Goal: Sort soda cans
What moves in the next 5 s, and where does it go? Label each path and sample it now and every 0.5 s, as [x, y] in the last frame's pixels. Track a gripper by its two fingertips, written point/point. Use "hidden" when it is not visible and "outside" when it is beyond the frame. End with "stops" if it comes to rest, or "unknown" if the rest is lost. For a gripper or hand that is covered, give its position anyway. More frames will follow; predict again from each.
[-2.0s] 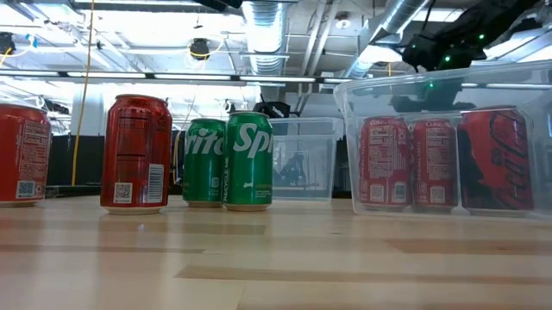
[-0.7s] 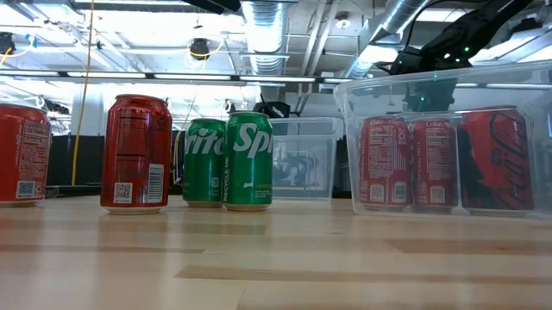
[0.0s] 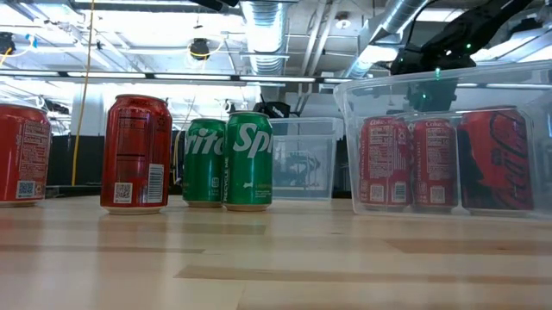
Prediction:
dark red soda can: [136, 154] [136, 154] [136, 154] [136, 154] [136, 154] [139, 154] [142, 155] [179, 112] [272, 34] [371, 39] [411, 68]
left gripper: [219, 9]/[235, 5] [191, 27]/[205, 24] [151, 75]/[162, 70] [140, 93]/[147, 86] [136, 103]/[138, 95] [139, 115]/[139, 107] [144, 128]/[143, 120] [182, 88]/[176, 88] [278, 4]/[260, 21] [379, 15]/[349, 44] [417, 39]/[381, 67]
right gripper: [412, 126]/[431, 129] [414, 93]/[431, 103] [405, 53]/[418, 59] [400, 28]/[415, 31] [396, 6]/[414, 8] [396, 1]/[414, 3] [396, 1]/[414, 3] [401, 5]/[418, 7] [409, 13]/[425, 15] outside outside

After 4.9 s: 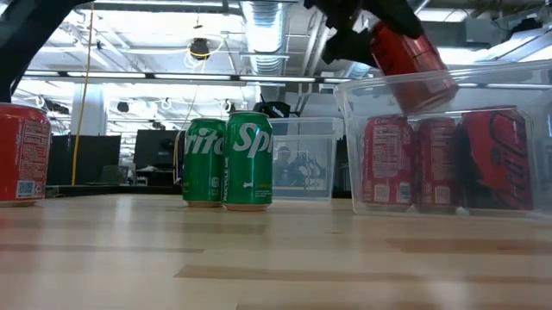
dark red soda can: [411, 66] [406, 74] [402, 87] [412, 110] [416, 109] [417, 115] [425, 142] [423, 159] [414, 161] stops
left gripper: [418, 37]/[382, 66] [410, 45]/[378, 71] [408, 61]/[376, 84] [422, 87]/[389, 104] [426, 85]/[392, 105] [424, 85]/[392, 106] [417, 86]/[390, 110] [404, 89]/[381, 113] [364, 71]/[342, 92] [298, 34]/[282, 53] [243, 28]/[238, 40]
right gripper: outside outside outside outside outside outside outside outside outside [435, 40]/[446, 28] [425, 72]/[437, 43]

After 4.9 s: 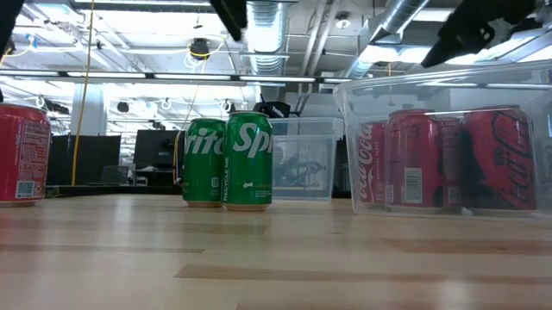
dark red soda can: [414, 161] [414, 161] [435, 155] hidden hidden hidden hidden hidden hidden hidden hidden
clear plastic bin: [457, 142] [457, 142] [474, 135] [497, 132] [519, 128] [542, 125] stops
red Coca-Cola can: [383, 164] [383, 164] [399, 160] [450, 155] [500, 150] [550, 145] stops
red Coca-Cola can: [445, 164] [445, 164] [461, 159] hidden hidden hidden hidden hidden hidden hidden hidden
red and black Coca-Cola can: [499, 161] [499, 161] [509, 155] hidden hidden hidden hidden hidden hidden hidden hidden
left gripper: [243, 28]/[238, 40] outside outside outside outside outside outside [216, 5]/[220, 11] [186, 44]/[194, 43] [157, 83]/[169, 75] [162, 112]/[174, 106]
right gripper: [423, 65]/[438, 36] [434, 100]/[433, 68] [482, 90]/[480, 73] outside outside outside outside outside outside [340, 22]/[348, 39] [357, 91]/[368, 96]

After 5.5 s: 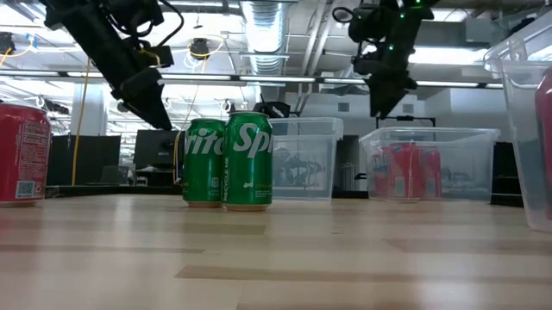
clear plastic bin: [430, 164] [430, 164] [421, 162] [411, 159] [401, 156] [377, 158] [373, 158] stops
pink soda can: [405, 172] [405, 172] [396, 171] [385, 169] [374, 167] [353, 167] stops
pink soda can: [427, 174] [427, 174] [419, 173] [409, 171] [400, 170] [377, 170] [373, 170] stops
pink soda can: [386, 173] [386, 173] [379, 172] [371, 170] [362, 168] [338, 168] [333, 168] stops
empty clear plastic bin: [289, 159] [289, 159] [282, 159] [273, 159] [264, 159] [242, 159] [238, 159] [236, 159] [207, 159] [196, 158] [195, 158]
left gripper: [164, 129]/[171, 128] [157, 130]/[166, 128] [156, 129]/[165, 127] [157, 128]/[165, 126] [158, 128]/[165, 124] [180, 102]/[185, 97] [192, 110]/[198, 102] [187, 145]/[195, 136] [165, 146]/[167, 142] [141, 117]/[144, 111] [127, 80]/[121, 70]
right gripper: [373, 117]/[381, 120] [378, 139]/[385, 137] [370, 143]/[377, 139] [358, 142]/[365, 136] [347, 141]/[354, 134] [331, 126]/[331, 115] [334, 80]/[330, 75] [339, 36]/[347, 56] [338, 41]/[346, 59] [337, 41]/[343, 58] [330, 43]/[335, 61]

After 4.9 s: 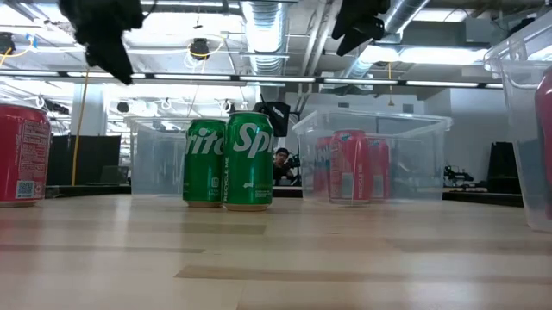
red Coca-Cola can: [17, 155] [17, 155] [17, 155] [17, 155] [16, 155] [18, 156] [44, 169] [74, 180] [84, 175] [135, 144] [185, 110]
left gripper: [128, 84]/[131, 73] [123, 60]/[82, 56] [76, 75]/[35, 52] [22, 89]/[11, 70] [24, 106]/[25, 92] [2, 127]/[19, 119] [1, 133]/[34, 133] [19, 155]/[77, 144] [57, 199]/[110, 172] [133, 172]/[148, 148] [187, 130]/[182, 115]
right gripper: [334, 38]/[339, 55] [315, 65]/[317, 83] [284, 19]/[284, 46] [277, 17]/[278, 44] [275, 24]/[277, 49] [276, 25]/[278, 49] [276, 24]/[278, 49] [276, 24]/[278, 49] [281, 27]/[281, 53] [292, 42]/[292, 70] [287, 36]/[295, 9]

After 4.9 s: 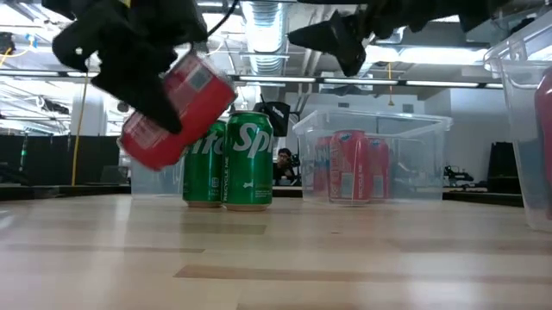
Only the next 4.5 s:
red Coca-Cola can: [178, 111] [215, 106] [236, 96] [231, 77] [223, 35] [206, 3] [178, 13] [160, 50] [124, 115] [128, 146]
left gripper: [178, 132]/[175, 116] [222, 125]/[210, 111] [247, 110]/[229, 99] [243, 84]/[224, 79] [232, 31]/[221, 39] [204, 0]/[200, 17] [172, 6]/[170, 34] [156, 47]/[151, 58] [109, 118]/[130, 102] [103, 146]/[130, 125]
right gripper: [288, 37]/[298, 0] [283, 34]/[285, 44] [273, 27]/[271, 68] [255, 14]/[256, 61] [239, 1]/[237, 46] [229, 0]/[231, 17] [227, 0]/[226, 38] [245, 67]/[240, 121] [272, 53]/[255, 110] [235, 87]/[239, 129]

